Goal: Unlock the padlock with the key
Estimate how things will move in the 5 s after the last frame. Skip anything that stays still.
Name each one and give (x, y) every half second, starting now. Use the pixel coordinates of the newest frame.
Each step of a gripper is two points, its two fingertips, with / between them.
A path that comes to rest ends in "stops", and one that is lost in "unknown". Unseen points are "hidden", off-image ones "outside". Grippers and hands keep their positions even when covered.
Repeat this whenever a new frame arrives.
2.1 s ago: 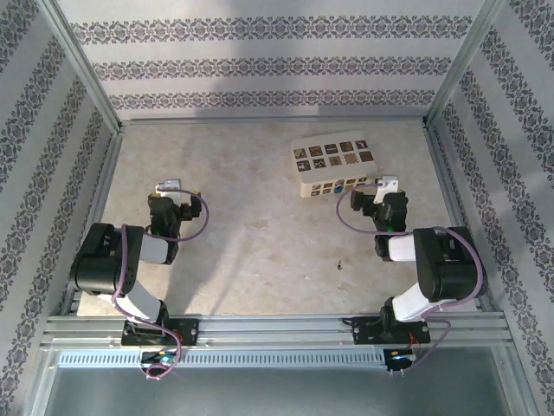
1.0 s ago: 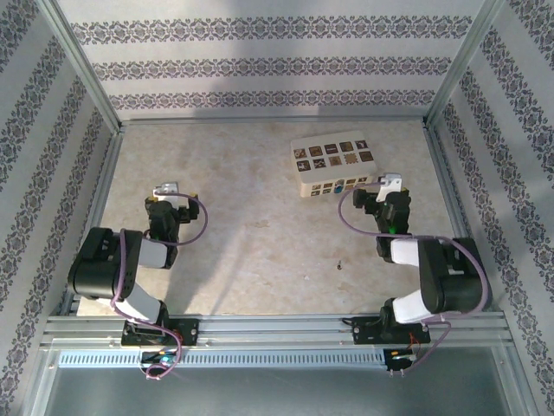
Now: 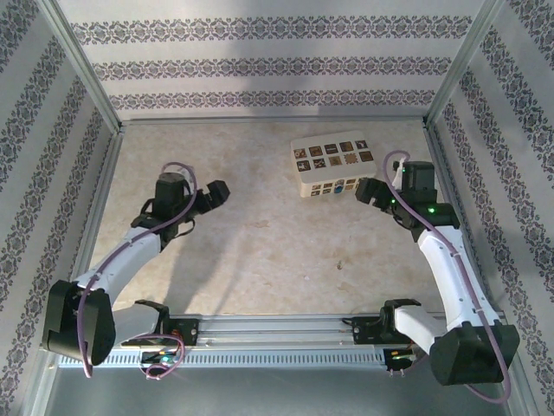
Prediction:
robot's left gripper: (202, 199)/(225, 189) (218, 213)/(239, 201) (218, 212)/(239, 200) (218, 208)/(239, 196) (217, 209)/(238, 196) (215, 210)/(237, 198) (214, 202)/(234, 189) (235, 182)/(245, 176) (262, 189)/(268, 186) (274, 190)/(278, 187) (279, 191)/(281, 189)
robot's right gripper: (362, 188)/(388, 198) (332, 253)/(349, 254) (333, 268)/(345, 266) (335, 267)/(342, 266) (335, 269)/(341, 268) (337, 268)/(338, 268) (329, 243)/(329, 243) (296, 209)/(296, 208) (290, 198)/(290, 197) (287, 195)/(287, 195) (286, 195)/(286, 194)

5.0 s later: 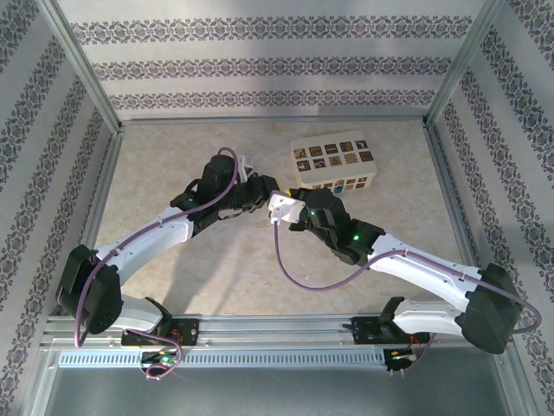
robot's left gripper: (279, 191)/(281, 188) (277, 192)/(281, 187) (274, 192)/(280, 186) (275, 192)/(279, 187) (276, 191)/(279, 188) (278, 190)/(278, 190) (269, 183)/(269, 183) (269, 184)/(269, 184) (272, 188)/(272, 188) stops
robot's right gripper: (286, 195)/(286, 194) (286, 194)/(287, 193) (287, 195)/(287, 195) (285, 198)/(285, 198) (282, 195)/(282, 195) (281, 195)/(281, 195) (289, 197)/(301, 179) (296, 189)/(306, 175) (279, 203)/(282, 191) (271, 199)/(272, 192) (269, 199)/(270, 196)

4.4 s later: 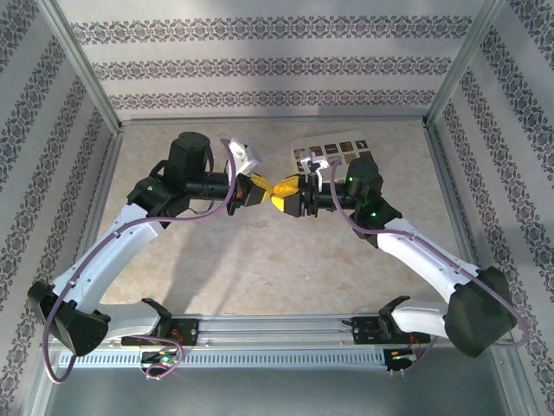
small metal key: (273, 194) (275, 191) (278, 188) (280, 185) (305, 181) (329, 179) (337, 186) (337, 187) (337, 188) (340, 188) (345, 186)
cream box with picture squares: (333, 163) (333, 163) (333, 163) (333, 163) (333, 163) (333, 163) (333, 163) (333, 163) (322, 165) (314, 165) (308, 165)
small blue padlock: hidden hidden hidden hidden hidden hidden (338, 187) (338, 187) (324, 190) (313, 190) (306, 190)
robot's left gripper: (272, 190)/(272, 190) (272, 190)/(272, 190) (270, 189)/(270, 191) (224, 150)/(240, 161) (234, 167)/(253, 169) (279, 176)/(302, 174) (286, 184)/(311, 179) (286, 184)/(310, 178) (270, 186)/(294, 179) (247, 183)/(270, 174) (262, 170)/(289, 167)
robot's right gripper: (272, 199)/(273, 190) (270, 200)/(270, 196) (270, 198)/(270, 198) (281, 189)/(281, 189) (316, 177)/(316, 177) (330, 185)/(330, 185) (337, 191)/(337, 191) (337, 193)/(338, 193) (339, 193)/(339, 193) (339, 192)/(339, 192) (345, 190)/(345, 190)

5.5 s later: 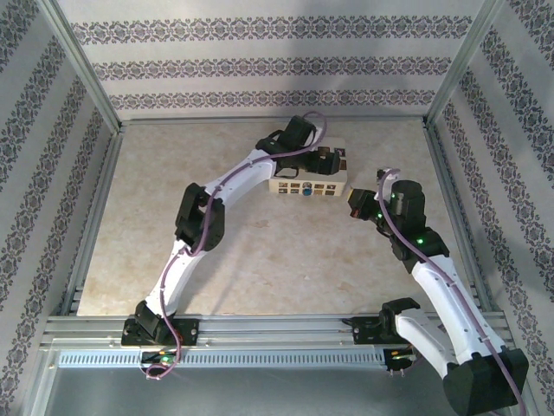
small metal key: (351, 188) (355, 189) (349, 191) (337, 191) (315, 187) (301, 186) (298, 186) (298, 186) (298, 186) (298, 186) hidden
cream box with picture squares: (308, 165) (309, 166) (299, 174) (289, 179) (283, 179) stops
small blue padlock: (307, 190) (306, 191) (295, 200) (287, 205) hidden (272, 205) (272, 205) (272, 205) hidden hidden hidden
robot's left gripper: (309, 162)/(334, 166) (313, 171)/(337, 178) (294, 188)/(318, 197) (276, 189)/(301, 196) (248, 197)/(273, 204) (255, 213)/(271, 217) (260, 213)/(274, 216) (263, 210)/(276, 213) (268, 207)/(278, 209) (273, 207)/(281, 208) (274, 206)/(280, 206)
robot's right gripper: (351, 192)/(351, 192) (355, 195)/(355, 195) (352, 197)/(352, 197) (336, 197)/(336, 197) (311, 190)/(311, 190) (297, 190)/(297, 190) stops

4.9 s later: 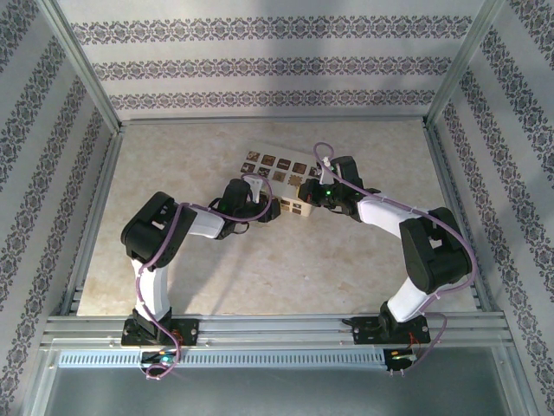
small metal key: hidden hidden hidden hidden hidden (287, 224) (289, 216) (290, 213) (291, 210) stops
robot's right gripper: (298, 193)/(298, 193) (297, 193)/(297, 193) (297, 193)/(297, 193) (300, 187)/(300, 187) (298, 227)/(298, 227) (291, 227)/(291, 227) (292, 219)/(292, 219) (295, 219)/(295, 219) (295, 217)/(296, 216) stops

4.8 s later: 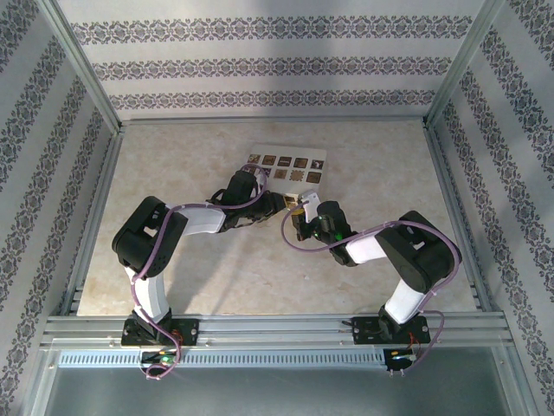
small metal key: (292, 207) (291, 206) (290, 206) (289, 205) (287, 203) (284, 201) (282, 201) (279, 203) (278, 203) (274, 207) (268, 213)
cream box with picture squares: (285, 177) (284, 176) (284, 176) (282, 175) (279, 173) (276, 172) (275, 172) (272, 172) (270, 173) (266, 176) (261, 180)
small blue padlock: hidden hidden hidden hidden hidden hidden hidden hidden (273, 199) (268, 203) (262, 207)
robot's left gripper: (282, 208)/(286, 205) (282, 208)/(286, 205) (282, 208)/(286, 205) (281, 207)/(285, 204) (279, 203)/(283, 201) (279, 203)/(283, 200) (278, 202)/(282, 199) (275, 206)/(283, 200) (249, 199)/(258, 191) (222, 198)/(229, 189) (217, 215)/(223, 205)
robot's right gripper: (293, 214)/(294, 214) (293, 214)/(293, 214) (292, 212)/(292, 212) (291, 211)/(291, 211) (287, 208)/(287, 208) (284, 206)/(284, 206) (282, 205)/(282, 205) (280, 208)/(280, 208) (279, 207)/(279, 207) (271, 212)/(271, 212) (267, 215)/(268, 215)

